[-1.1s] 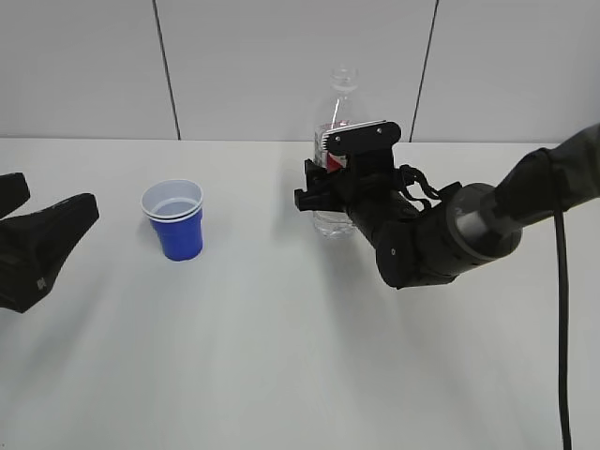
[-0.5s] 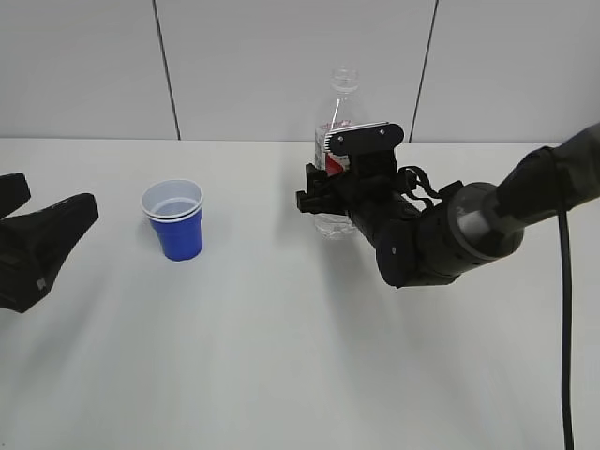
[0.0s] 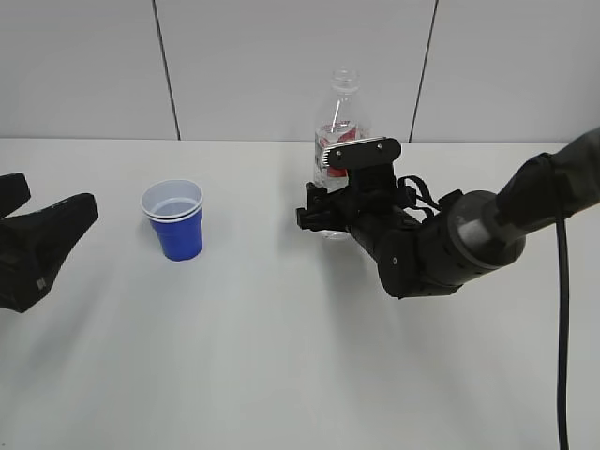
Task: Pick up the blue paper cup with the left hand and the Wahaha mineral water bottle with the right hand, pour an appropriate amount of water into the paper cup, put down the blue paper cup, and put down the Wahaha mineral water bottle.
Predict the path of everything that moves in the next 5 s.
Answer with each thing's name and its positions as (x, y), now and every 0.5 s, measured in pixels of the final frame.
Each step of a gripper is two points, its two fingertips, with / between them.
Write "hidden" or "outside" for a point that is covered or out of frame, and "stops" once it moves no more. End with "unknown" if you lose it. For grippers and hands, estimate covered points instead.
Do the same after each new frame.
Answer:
robot's left gripper: (28, 187)/(86, 202) (28, 187)/(86, 202) (29, 188)/(86, 203) (36, 193)/(94, 205) outside/(39, 314) outside outside stops
robot's right gripper: (312, 189)/(354, 179) (317, 212)/(359, 201) (328, 217)/(372, 205) (339, 226)/(385, 207) (389, 332)/(432, 298) (522, 313)/(574, 267) outside stops

